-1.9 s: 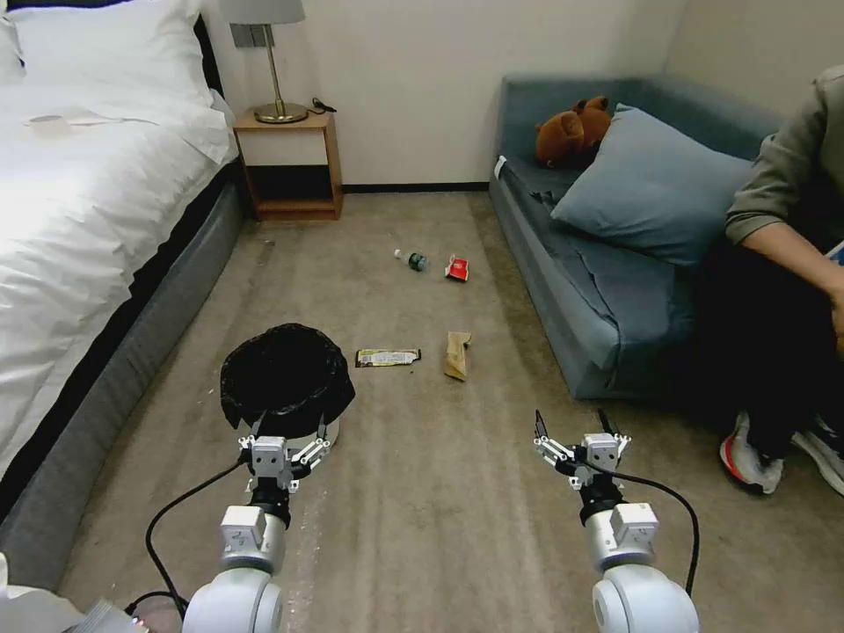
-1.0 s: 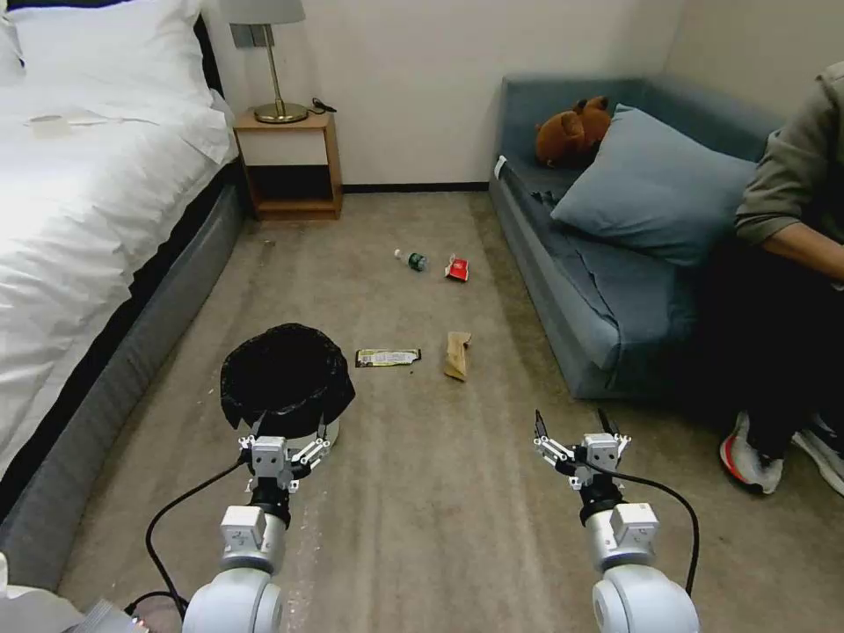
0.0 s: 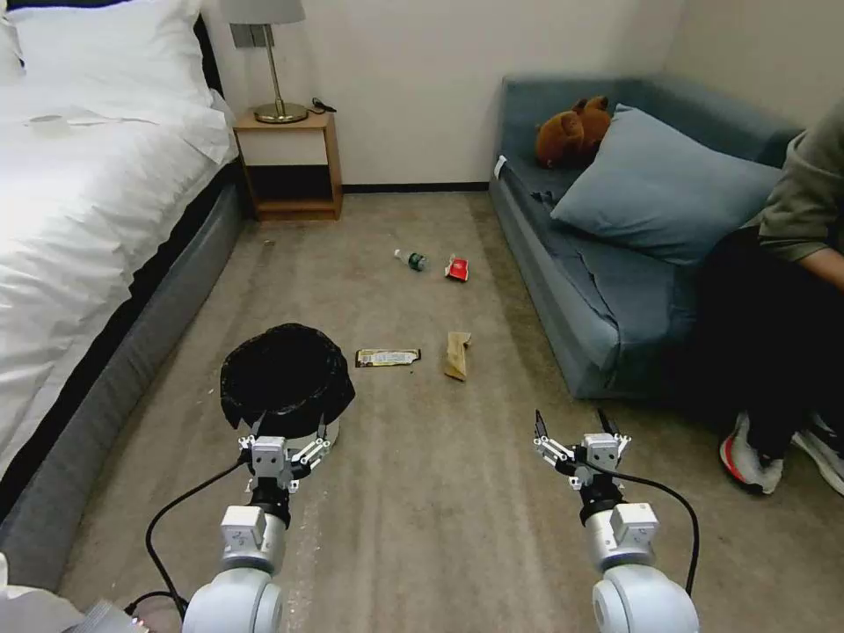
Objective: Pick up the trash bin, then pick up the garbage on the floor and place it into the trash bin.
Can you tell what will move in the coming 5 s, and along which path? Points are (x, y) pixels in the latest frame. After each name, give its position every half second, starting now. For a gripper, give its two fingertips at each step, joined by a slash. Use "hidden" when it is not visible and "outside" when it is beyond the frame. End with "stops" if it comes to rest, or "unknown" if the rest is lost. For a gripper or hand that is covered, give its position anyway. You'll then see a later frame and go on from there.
white trash bin with black liner: (287, 392) (287, 392) (287, 392) (287, 392) (287, 392) (287, 392) (287, 392) (286, 392) (282, 396) (271, 401) (254, 405)
robot's left gripper: (265, 418)/(323, 420) (260, 406)/(318, 407) (226, 330)/(285, 327) (163, 384)/(224, 364) (181, 413)/(230, 382) (207, 418)/(247, 386) (224, 417)/(261, 385) (232, 417)/(252, 400) (232, 423)/(235, 422) (212, 432)/(214, 431) (191, 425)/(193, 424)
robot's right gripper: (598, 412)/(537, 414) (604, 398)/(544, 400) (647, 321)/(587, 323) (630, 330)/(570, 334) (628, 341)/(567, 349) (609, 351)/(550, 363) (604, 361)/(545, 376) (606, 361)/(547, 377) (583, 357)/(531, 361) (586, 350)/(532, 351) (596, 344)/(536, 352)

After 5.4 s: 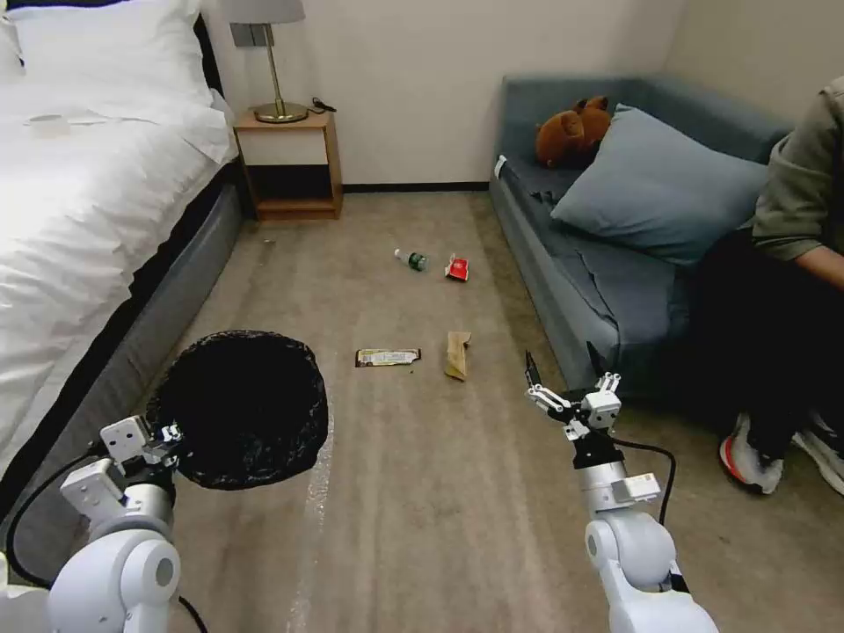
brown paper bag: (456, 355) (456, 355) (456, 355) (456, 355) (457, 357) (458, 364) (459, 376) (462, 389) (464, 405) (466, 425) (467, 447)
yellow and silver snack wrapper: (388, 357) (388, 357) (388, 357) (388, 357) (388, 359) (387, 366) (385, 377) (385, 390) (385, 405) (384, 425) (382, 445)
robot's right gripper: (587, 345)/(528, 355) (592, 349)/(533, 358) (588, 352)/(531, 361) (591, 353)/(534, 362) (596, 354)/(539, 362) (596, 353)/(538, 360) (595, 354)/(538, 362) (594, 356)/(537, 363) (594, 358)/(537, 366) (590, 360)/(533, 369) (587, 363)/(530, 372)

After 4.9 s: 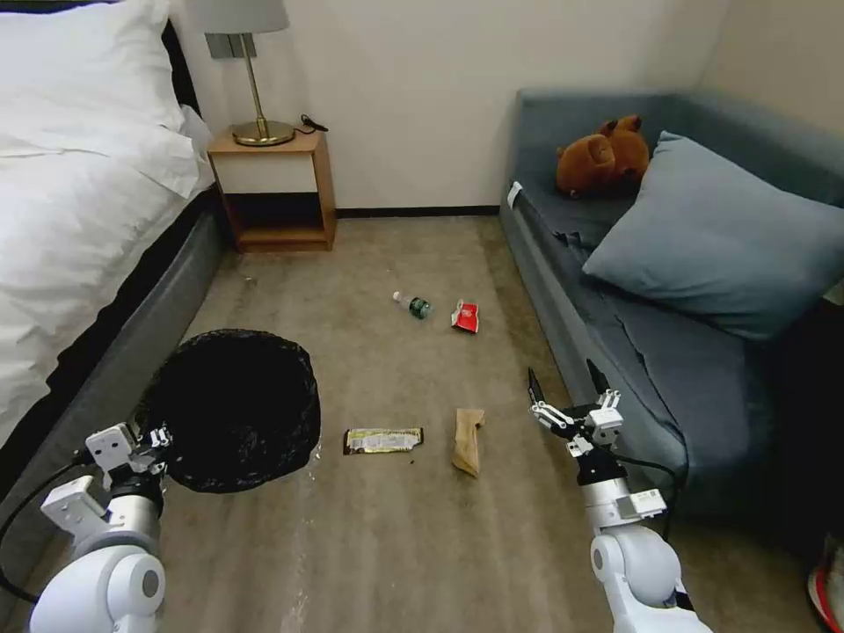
white trash bin with black liner: (228, 410) (228, 411) (231, 411) (232, 417) (237, 418) (244, 425) (259, 427) stops
brown paper bag: (467, 442) (470, 467) (471, 492) (472, 498) (472, 498) (472, 498) (472, 498) (472, 498) (466, 496) (459, 493) (454, 484)
yellow and silver snack wrapper: (382, 440) (381, 464) (377, 488) stops
robot's left gripper: (158, 419)/(160, 417) (157, 420)/(159, 419) (160, 420)/(163, 418) (162, 426)/(164, 425) (166, 425)/(169, 424) (177, 430)/(179, 429) (194, 432)/(196, 432) stops
robot's right gripper: (587, 363)/(531, 372) (586, 364)/(529, 373) (582, 369)/(526, 378) (573, 357)/(514, 372) (531, 354)/(476, 360) (493, 415)/(449, 422) (491, 456)/(449, 462) (482, 484)/(441, 494) (481, 498)/(444, 505) (468, 494)/(453, 497) (458, 491)/(458, 491)

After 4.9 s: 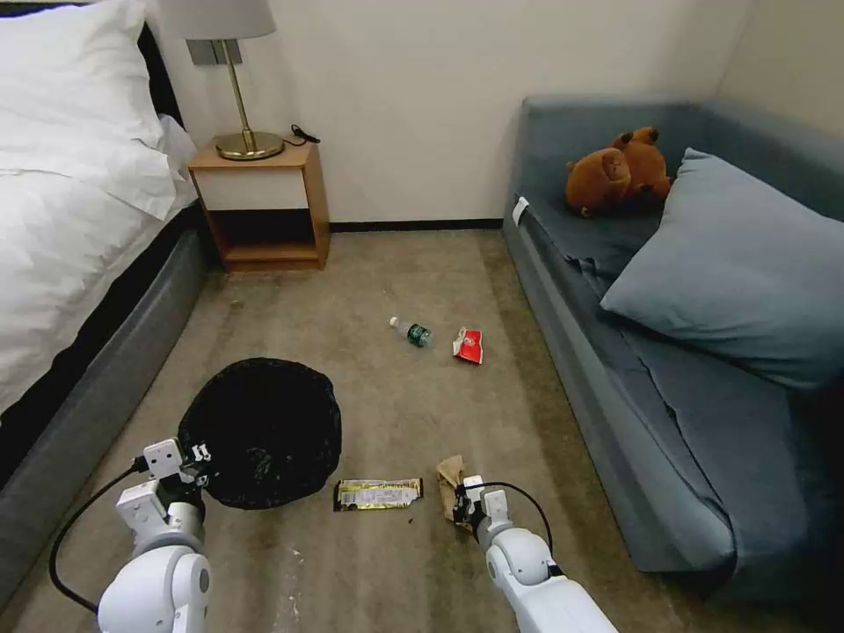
white trash bin with black liner: (261, 433) (264, 434) (277, 437) (293, 439) (304, 438) (312, 440) (309, 440) (307, 437) (295, 436) (278, 431) (261, 417)
brown paper bag: (454, 491) (454, 456) (392, 389) (310, 381) (297, 401) (291, 426) (289, 448) (305, 470) (298, 474) (281, 469) (267, 457)
robot's left gripper: (194, 436)/(197, 435) (198, 437)/(201, 436) (207, 441)/(209, 440) (231, 440)/(233, 439) (239, 437)/(242, 437) (250, 441)/(252, 440) (247, 440)/(250, 439) (246, 436)/(248, 436) (242, 439)/(245, 439) (215, 436)/(217, 435) (194, 420)/(196, 419)
robot's right gripper: (458, 493)/(457, 493) (458, 456)/(457, 456) (414, 383)/(414, 384) (316, 390)/(316, 390) (307, 408)/(306, 408) (317, 408)/(293, 422) (333, 409)/(281, 438) (355, 398)/(305, 427) (357, 395)/(305, 421) (395, 368)/(346, 390) (428, 382)/(385, 402)

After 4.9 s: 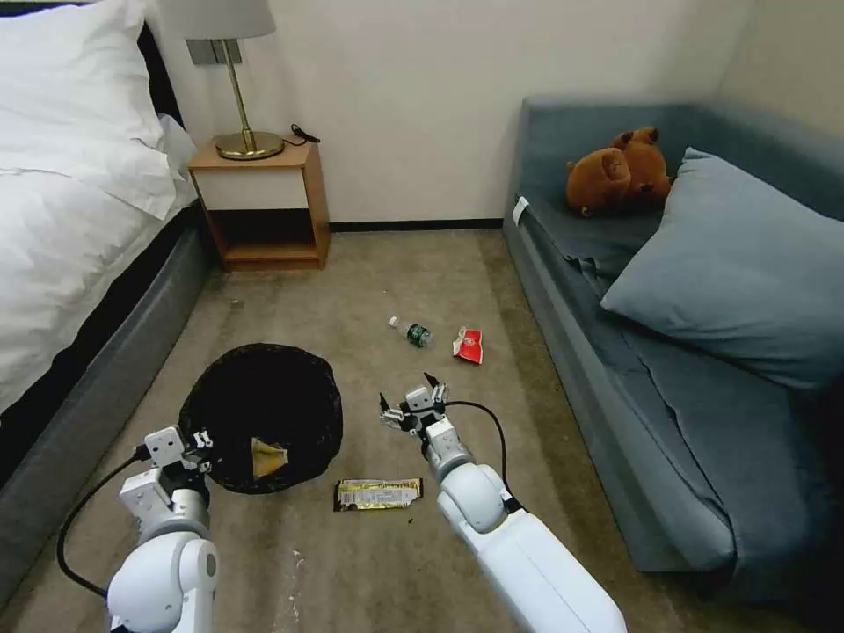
yellow and silver snack wrapper: (378, 494) (378, 494) (378, 494) (378, 494) (375, 495) (372, 496) (368, 497) (372, 496) (374, 494) (396, 458) (418, 421)
robot's left gripper: (195, 423)/(198, 422) (188, 417)/(191, 416) (180, 424)/(182, 423) (179, 419)/(181, 418) (180, 423)/(182, 422) (187, 420)/(189, 419) (188, 419)/(190, 418) (188, 419)/(191, 418) (185, 419)/(187, 419) (185, 422)/(188, 421) (194, 423)/(196, 422)
robot's right gripper: (425, 376)/(381, 397) (416, 419)/(381, 449) (398, 454)/(377, 497) (402, 467)/(389, 511) (407, 473)/(393, 514) (411, 479)/(397, 511) (403, 496)/(399, 505) (403, 498)/(403, 498) (406, 494)/(406, 494) (420, 456)/(420, 456) (445, 427)/(445, 427)

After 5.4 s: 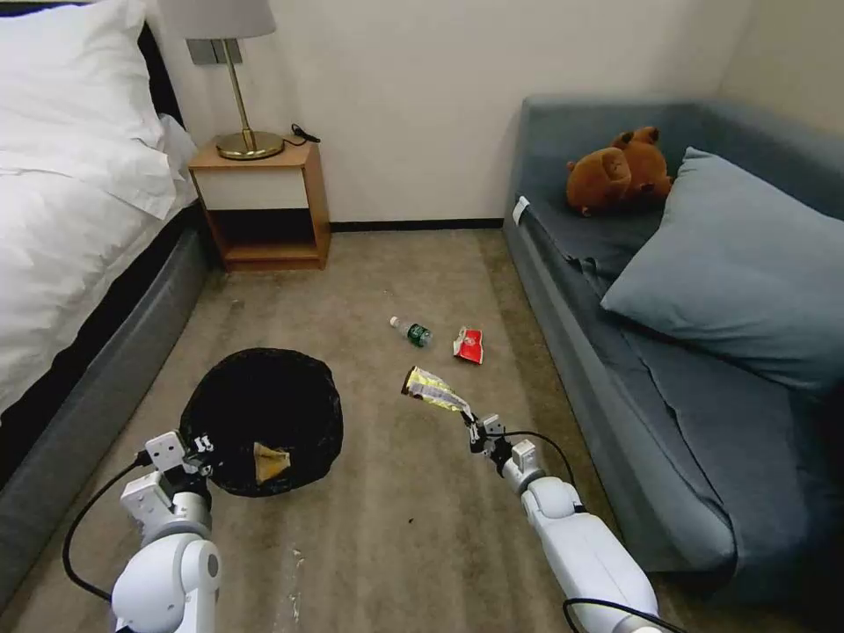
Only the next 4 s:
yellow and silver snack wrapper: (435, 392) (412, 343) (367, 318) (318, 332) (324, 382) (298, 399) (263, 421) (265, 423) (264, 416)
robot's left gripper: (197, 428)/(199, 427) (203, 432)/(205, 432) (204, 436)/(206, 435) (205, 436)/(208, 435) (205, 434)/(207, 433) (219, 427)/(220, 426) (208, 436)/(210, 435) stops
robot's right gripper: (463, 414)/(462, 414) (454, 370)/(454, 371) (404, 335)/(403, 335) (359, 347)/(359, 347) (357, 372)/(357, 372) (340, 381)/(340, 382) (273, 397)/(273, 397) (284, 399)/(285, 399) (281, 391)/(287, 402)

